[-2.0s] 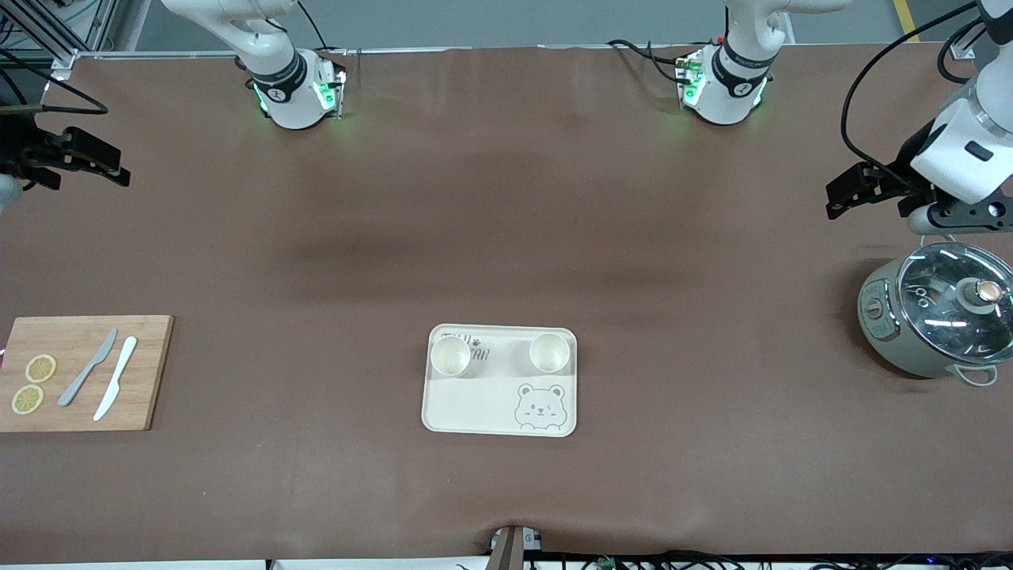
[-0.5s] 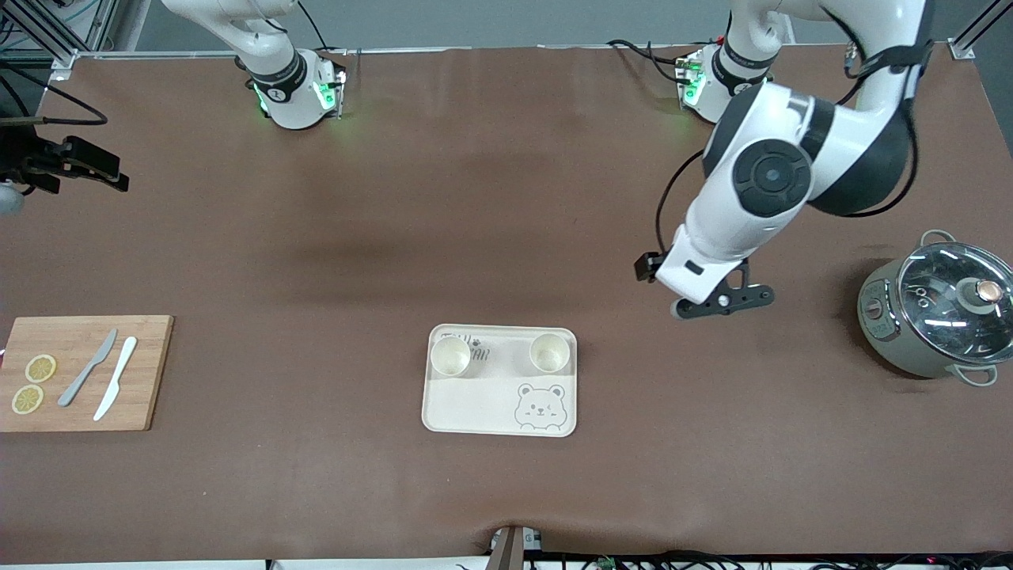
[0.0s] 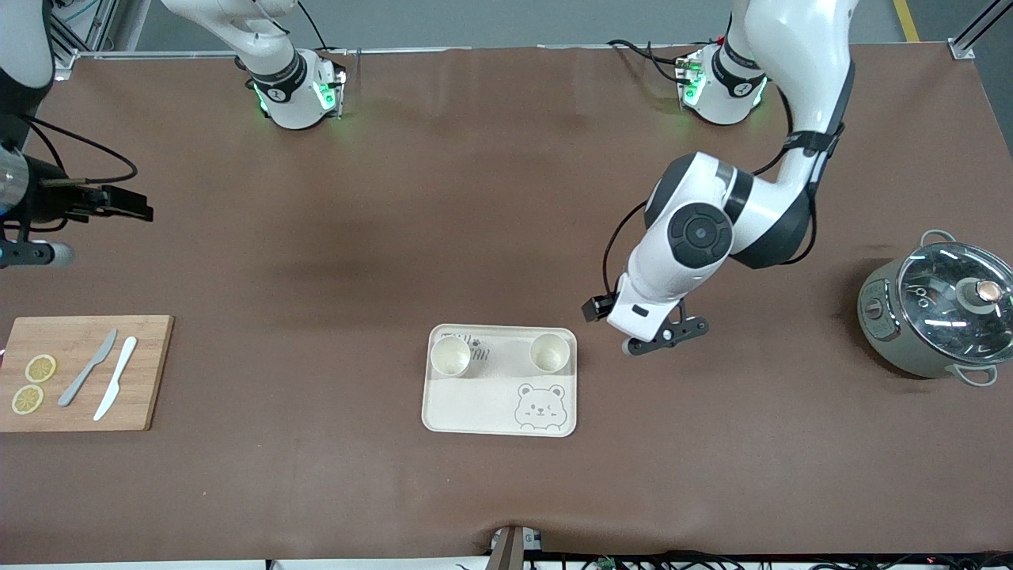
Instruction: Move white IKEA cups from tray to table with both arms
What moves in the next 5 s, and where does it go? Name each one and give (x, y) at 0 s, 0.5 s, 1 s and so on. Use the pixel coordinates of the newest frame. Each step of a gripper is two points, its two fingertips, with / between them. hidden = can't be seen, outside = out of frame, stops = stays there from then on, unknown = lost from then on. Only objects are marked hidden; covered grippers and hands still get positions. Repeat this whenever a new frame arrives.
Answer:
white cup: (451, 355) (451, 355) (451, 355) (451, 355) (451, 355) (448, 351) (445, 348) (423, 342) (343, 329) (286, 318) (239, 306)
white cup: (549, 352) (549, 352) (549, 352) (550, 352) (560, 359) (623, 360) (685, 361) (732, 361) (725, 361) stops
robot's left gripper: (594, 316)/(640, 302) (562, 331)/(603, 320) (553, 344)/(579, 336) (563, 345)/(565, 345) (571, 358)/(573, 358) (660, 369)/(662, 369) (747, 364)/(749, 364) (748, 359)/(750, 359) (735, 360)/(737, 360) stops
robot's right gripper: (92, 217)/(150, 215) (126, 244)/(180, 247) (209, 275)/(256, 290) (295, 298)/(335, 320) (396, 311)/(427, 340) (427, 326)/(446, 350) (448, 337)/(450, 340) (421, 330)/(422, 331) (324, 317)/(325, 317) (271, 318)/(272, 318) (221, 306)/(222, 306)

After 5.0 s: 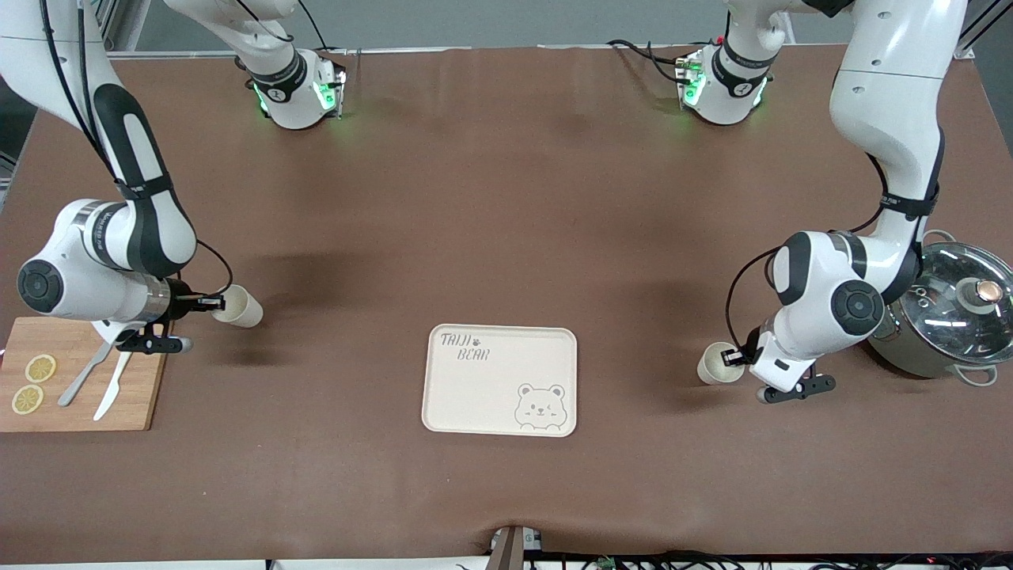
robot's left gripper: (733, 362)/(734, 362) (732, 362)/(734, 362) (724, 368)/(751, 362) (739, 365)/(784, 355) (748, 356)/(795, 346) (758, 339)/(808, 329) (778, 318)/(833, 309) (799, 300)/(857, 291) (815, 276)/(874, 267) (833, 240)/(896, 236) (830, 204)/(896, 205)
robot's right gripper: (220, 305)/(222, 305) (209, 304)/(224, 304) (175, 302)/(218, 301) (106, 283)/(157, 280) (70, 231)/(135, 219) (48, 178)/(117, 168) (61, 179)/(128, 174) (55, 173)/(120, 175) stops

